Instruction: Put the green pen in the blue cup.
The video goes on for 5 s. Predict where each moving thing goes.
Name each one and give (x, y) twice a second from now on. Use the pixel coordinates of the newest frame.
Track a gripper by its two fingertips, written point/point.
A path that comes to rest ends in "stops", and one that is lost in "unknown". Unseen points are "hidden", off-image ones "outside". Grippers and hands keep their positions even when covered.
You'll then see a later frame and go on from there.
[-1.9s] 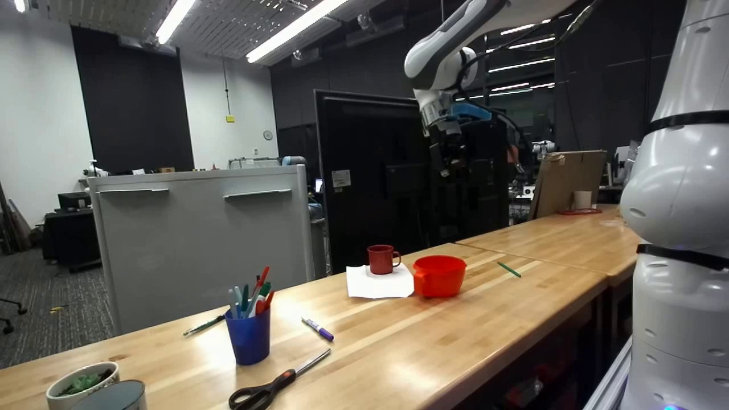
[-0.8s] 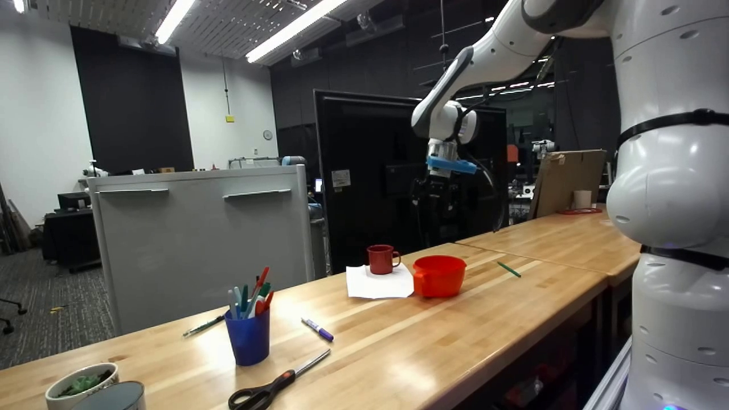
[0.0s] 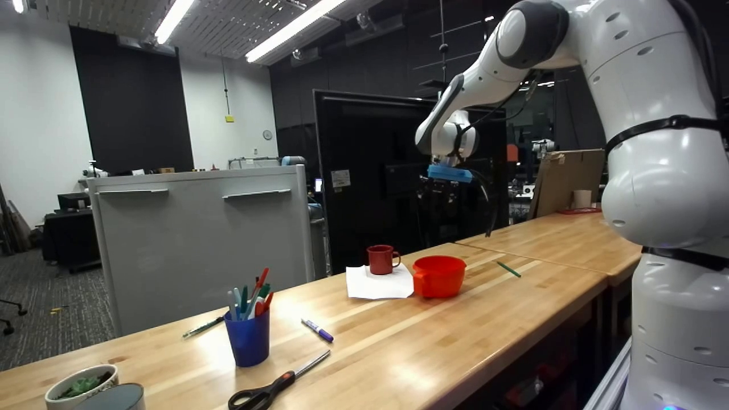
gripper: (445, 207)/(421, 204) (456, 210)/(433, 208) (491, 220)/(468, 221) (506, 215)/(481, 217) (516, 227)/(490, 227) (518, 234)/(492, 235) (525, 243)/(498, 243) (527, 258)/(500, 257) (519, 266)/(491, 263) stops

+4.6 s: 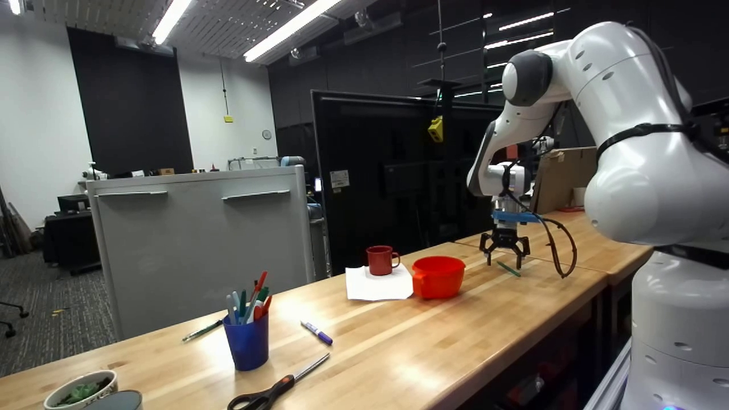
green pen: (509, 269) (509, 269) (509, 269) (511, 268) (506, 268) (473, 252) (460, 242) (458, 243) (430, 232) (405, 221) (398, 222)
gripper: (517, 268)/(490, 265) (517, 267)/(490, 266) (517, 267)/(494, 268) (517, 267)/(509, 267) (507, 267)/(504, 267) (469, 247)/(466, 247) (461, 241)/(459, 241) (459, 242)/(457, 242) (426, 230)/(425, 230) (405, 221)/(404, 221) (408, 222)/(406, 222)

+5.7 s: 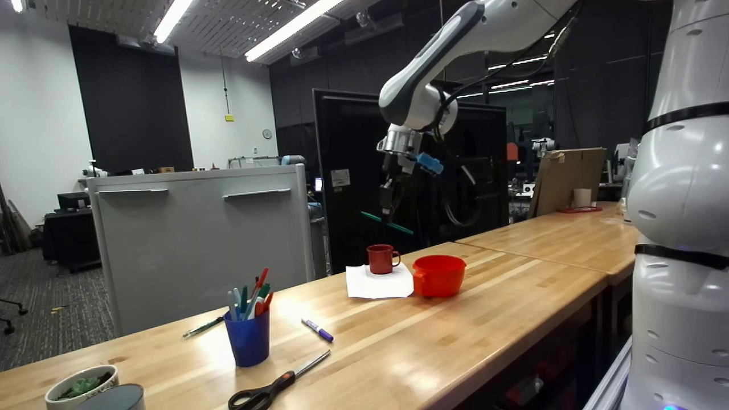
green pen: (387, 223) (375, 220) (371, 221) (359, 222) (345, 221) (345, 221) (342, 225) (335, 232) (329, 222) (325, 216) (325, 215)
gripper: (386, 224)/(385, 224) (370, 222)/(370, 222) (372, 222)/(371, 223) (355, 224)/(354, 224) (347, 223)/(346, 223) (346, 223)/(346, 224) (346, 224)/(345, 224) (333, 234)/(334, 235) (328, 225)/(329, 226) (323, 216)/(325, 218) (323, 216)/(325, 218)

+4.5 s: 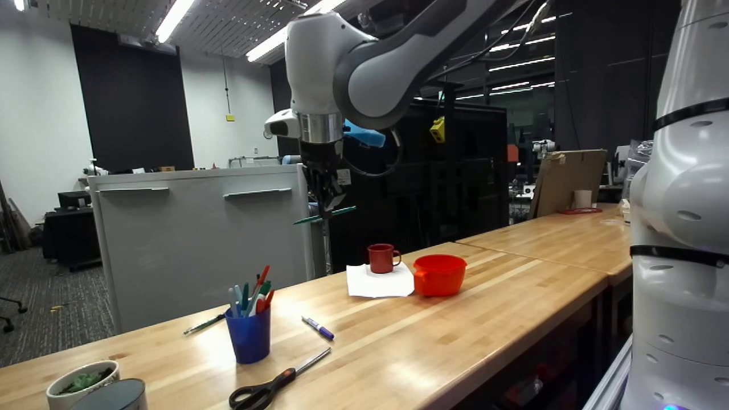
green pen: (325, 215) (323, 214) (304, 189) (281, 205) (272, 215) (269, 224) (268, 244) (258, 259) (241, 264) (231, 264) (240, 258)
gripper: (323, 216)/(325, 218) (323, 216)/(325, 218) (302, 189)/(305, 191) (280, 203)/(284, 204) (268, 211)/(272, 212) (263, 217)/(268, 218) (262, 236)/(267, 236) (256, 255)/(261, 255) (238, 262)/(243, 262) (224, 256)/(228, 256) (235, 249)/(240, 249)

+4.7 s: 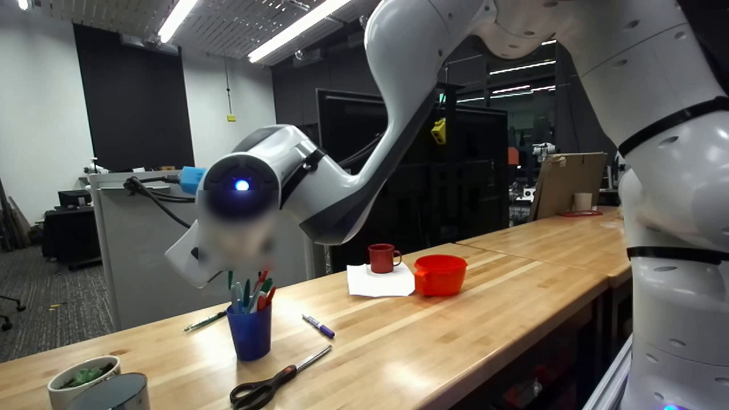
green pen: (233, 261) (243, 258) (251, 274) (254, 284) (258, 294) (263, 295) (269, 290) (274, 284) stops
gripper: (228, 253)/(232, 253) (238, 249)/(242, 249) (246, 255)/(250, 255) (253, 266)/(257, 266) (251, 274)/(255, 274) (239, 277)/(259, 275) (224, 275)/(269, 271) (196, 231)/(245, 236) (211, 222)/(258, 228) (246, 235)/(287, 237) (264, 232)/(300, 236)

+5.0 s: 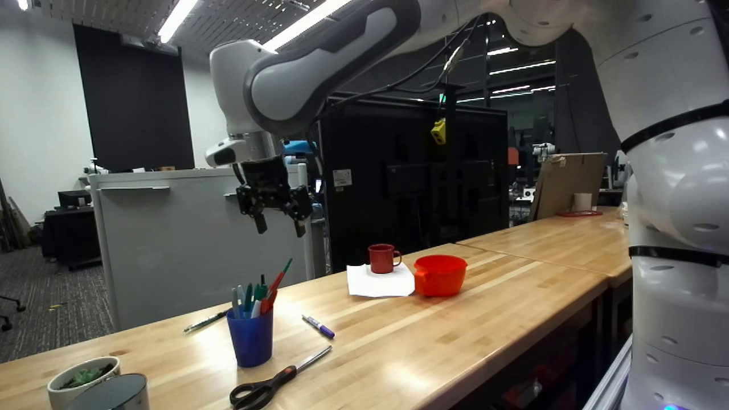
blue cup of pens: (252, 337) (252, 337) (252, 337) (252, 337) (252, 337) (252, 337) (252, 337) (252, 337) (254, 338) (268, 341) (270, 342)
gripper: (264, 232)/(300, 236) (273, 246)/(306, 251) (279, 259)/(311, 265) (282, 269)/(302, 272) (286, 268)/(287, 268) (276, 258)/(285, 260) (272, 257)/(298, 262) (278, 263)/(311, 267) (290, 274)/(309, 276) (288, 275)/(292, 275) (280, 274)/(284, 274)

